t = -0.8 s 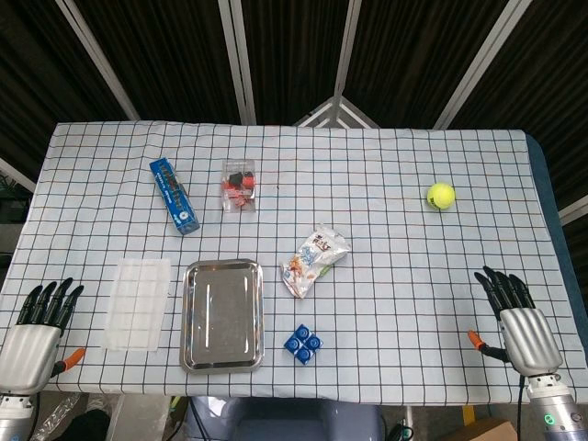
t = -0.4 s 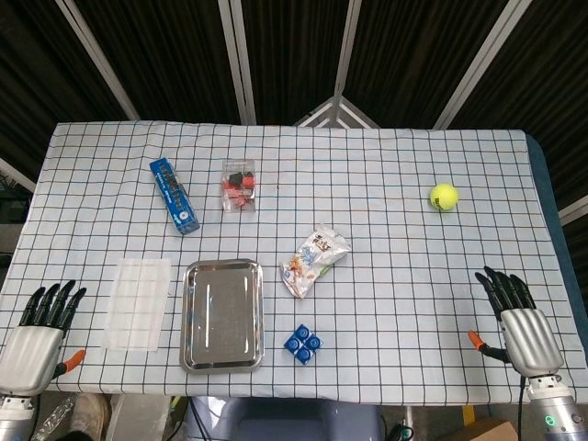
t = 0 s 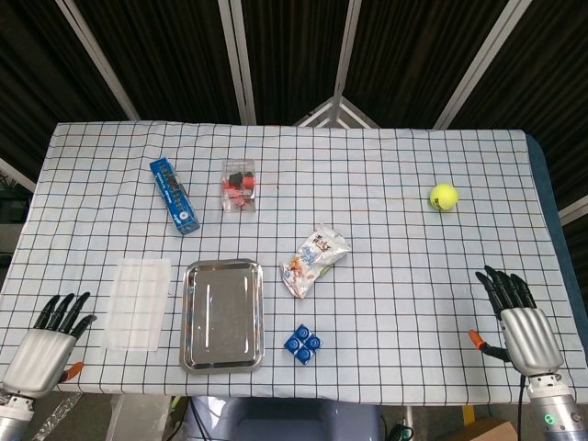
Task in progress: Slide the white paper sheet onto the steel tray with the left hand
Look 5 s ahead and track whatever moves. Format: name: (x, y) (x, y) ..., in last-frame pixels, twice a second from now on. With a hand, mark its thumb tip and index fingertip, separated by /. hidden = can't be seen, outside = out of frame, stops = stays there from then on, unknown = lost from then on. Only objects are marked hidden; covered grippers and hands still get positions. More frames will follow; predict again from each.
white paper sheet: (138, 304) (138, 304) (138, 304) (140, 298) (153, 283) (199, 290) (226, 307) (226, 315) stops
left robot hand: (82, 365)/(95, 317) (83, 346)/(98, 314) (112, 336)/(125, 311) (125, 333)/(135, 320) (135, 309)/(144, 292) (178, 316)/(187, 298) (214, 345)/(216, 320) (216, 359)/(213, 332) (213, 361)/(210, 334) (217, 363)/(216, 328) (199, 365)/(218, 321)

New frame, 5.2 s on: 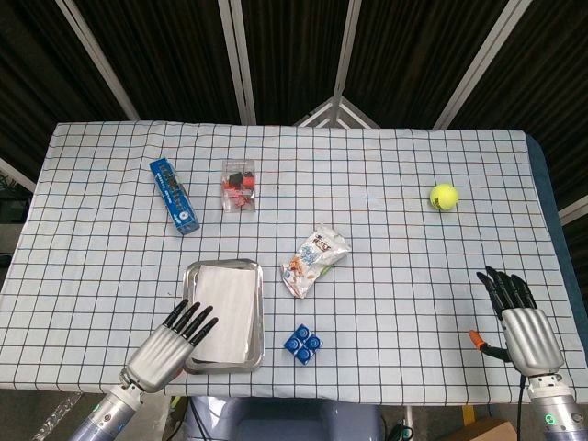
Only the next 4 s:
left robot hand: (186, 367)/(217, 319) (190, 370)/(206, 331) (199, 369)/(210, 337) (208, 370)/(221, 337) (210, 370)/(222, 341) (206, 371)/(219, 340) (204, 369)/(216, 337) (206, 369)/(218, 339) (190, 370)/(215, 328)

